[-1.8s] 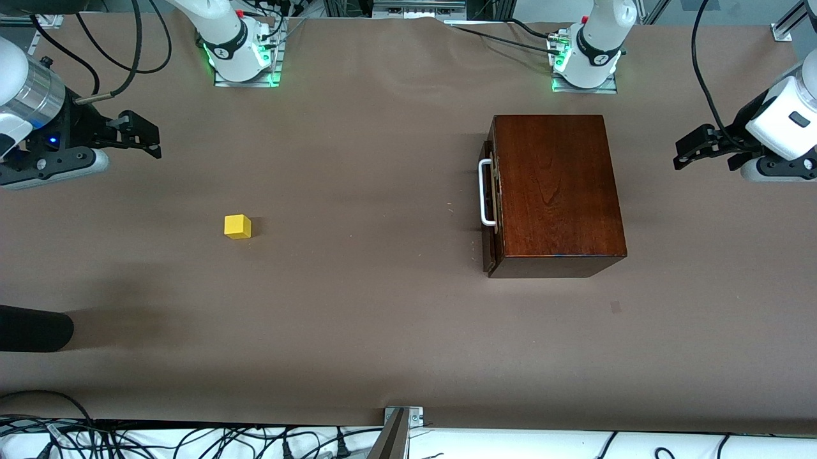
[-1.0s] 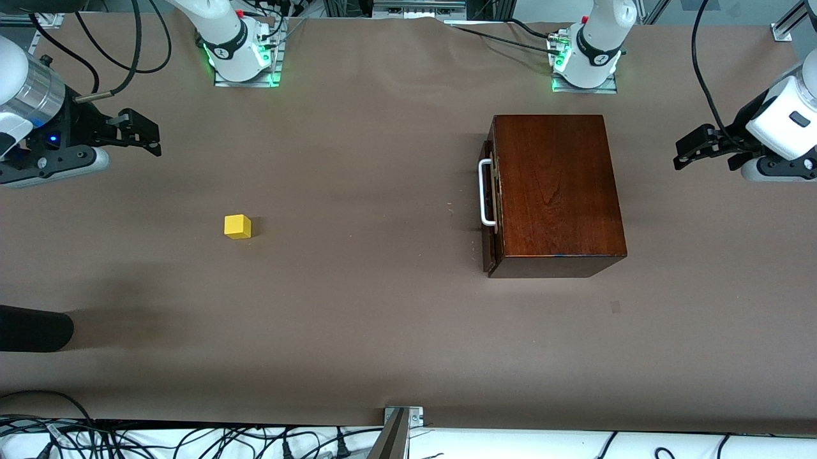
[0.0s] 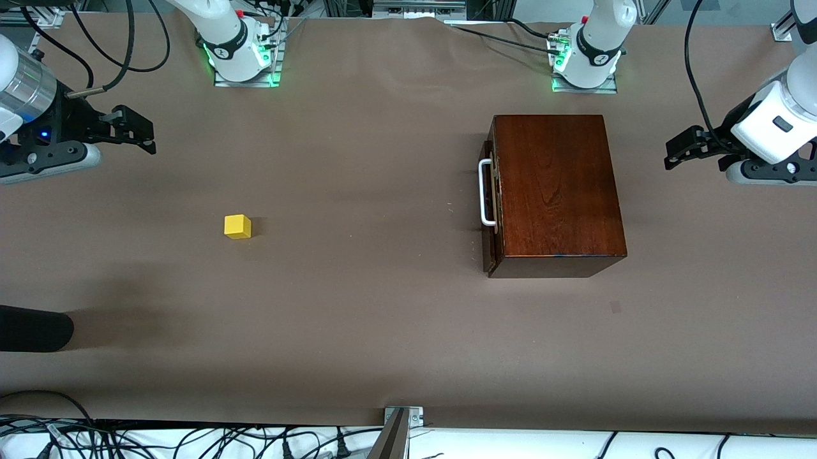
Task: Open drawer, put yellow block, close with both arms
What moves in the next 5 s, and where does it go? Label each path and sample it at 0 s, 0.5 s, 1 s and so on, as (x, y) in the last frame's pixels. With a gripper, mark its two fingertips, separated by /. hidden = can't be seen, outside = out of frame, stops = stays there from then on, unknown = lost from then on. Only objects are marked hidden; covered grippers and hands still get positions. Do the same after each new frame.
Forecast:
robot's left gripper: (670, 161)/(722, 162) (668, 159)/(719, 161) (667, 159)/(719, 161) (630, 155)/(681, 162) (516, 161)/(562, 167) (447, 167)/(487, 167) (444, 181)/(482, 181) (453, 184)/(490, 183) (450, 186)/(486, 185) (447, 193)/(483, 191) (431, 191)/(466, 189)
robot's right gripper: (98, 161)/(152, 150) (98, 160)/(152, 149) (99, 159)/(152, 148) (99, 155)/(153, 144) (98, 153)/(152, 143) (95, 155)/(148, 145) (94, 172)/(148, 162) (95, 181)/(150, 171) (93, 186)/(148, 176) (85, 189)/(141, 180) (85, 192)/(141, 183)

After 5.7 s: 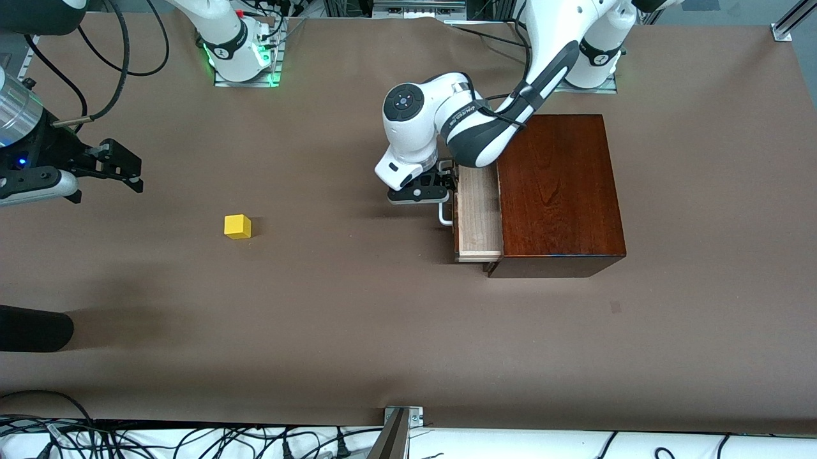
robot's left gripper: (405, 190)/(440, 189) (388, 186)/(425, 185) (421, 177)/(463, 175) (524, 180)/(574, 183) (633, 172)/(685, 180) (663, 171)/(715, 179) (673, 166)/(724, 173) (676, 160)/(727, 166) stops
robot's right gripper: (82, 198)/(139, 189) (83, 204)/(140, 195) (91, 210)/(147, 201) (139, 210)/(185, 201) (183, 236)/(223, 229) (206, 234)/(241, 229) (220, 235)/(253, 232) (225, 231)/(254, 230) (227, 231)/(247, 230) (232, 236)/(253, 228) (304, 219)/(321, 202)

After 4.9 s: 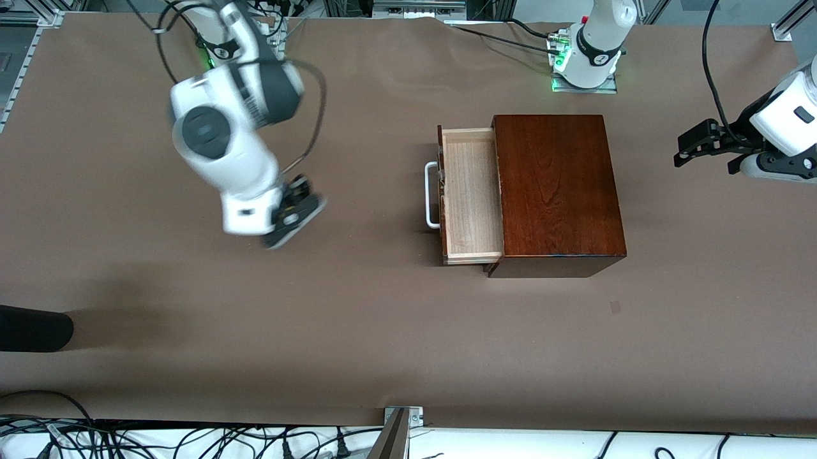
yellow block: hidden (437, 152) (455, 149) (459, 155) (459, 165) (459, 169) stops
robot's left gripper: (680, 159)/(731, 165) (680, 159)/(731, 165) (681, 159)/(733, 165) (681, 159)/(733, 165) (681, 159)/(733, 165) (681, 159)/(733, 165) (681, 159)/(733, 165) (682, 159)/(734, 165) (678, 162)/(729, 168) (600, 148)/(647, 166) (468, 109)/(501, 139)
robot's right gripper: (287, 225)/(306, 209) (411, 177)/(420, 157) (465, 159)/(468, 140) (461, 168)/(462, 150) (463, 176)/(463, 159) (463, 183)/(461, 166) (464, 187)/(461, 162) (473, 178)/(473, 147) (369, 202)/(390, 164) (224, 185)/(269, 148) (131, 183)/(185, 148)

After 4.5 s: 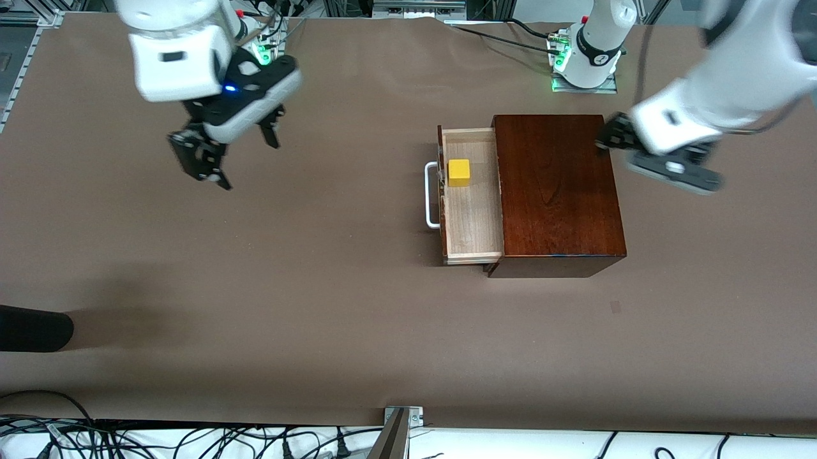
wooden drawer with white handle: (489, 194) (489, 194) (489, 194) (489, 194) (499, 194) (524, 194) (543, 194) stops
robot's left gripper: (603, 149)/(650, 166) (470, 109)/(503, 139) (397, 133)/(409, 169) (405, 171)/(403, 204) (434, 169)/(433, 203) (464, 173)/(466, 208) (477, 180)/(480, 215) (477, 178)/(484, 217) (554, 176)/(576, 217) (619, 172)/(670, 196) (663, 176)/(717, 186)
robot's right gripper: (226, 186)/(271, 148) (132, 183)/(187, 148) (121, 167)/(175, 145) (134, 180)/(184, 165) (131, 182)/(182, 167) (129, 184)/(181, 170) stops

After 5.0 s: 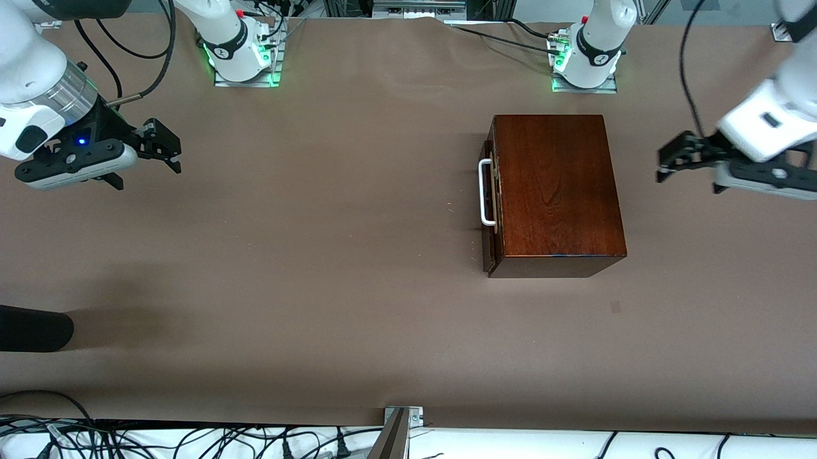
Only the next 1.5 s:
robot's left gripper: (664, 176)/(718, 186) (692, 162)/(743, 167) stops

